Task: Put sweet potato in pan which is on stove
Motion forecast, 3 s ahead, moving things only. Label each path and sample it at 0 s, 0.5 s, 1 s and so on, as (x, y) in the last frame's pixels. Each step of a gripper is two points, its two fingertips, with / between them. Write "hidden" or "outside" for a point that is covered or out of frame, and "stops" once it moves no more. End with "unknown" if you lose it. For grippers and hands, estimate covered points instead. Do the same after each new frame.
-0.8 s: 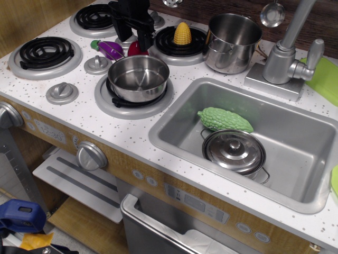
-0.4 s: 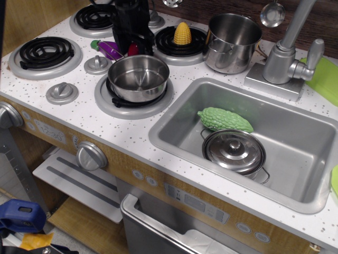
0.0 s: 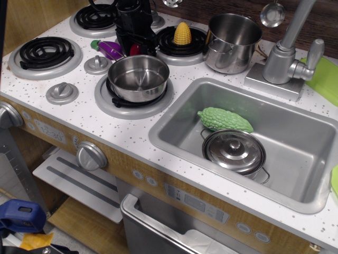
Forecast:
red toy sweet potato: (138, 52) (141, 47) (143, 41) (145, 24) (143, 32) (142, 53) (135, 72)
black robot gripper: (128, 55)/(146, 61) (130, 47)/(148, 56) (132, 39)/(150, 50) (133, 23)/(154, 36) (129, 31)/(153, 44) (127, 53)/(153, 64) (122, 64)/(150, 75)

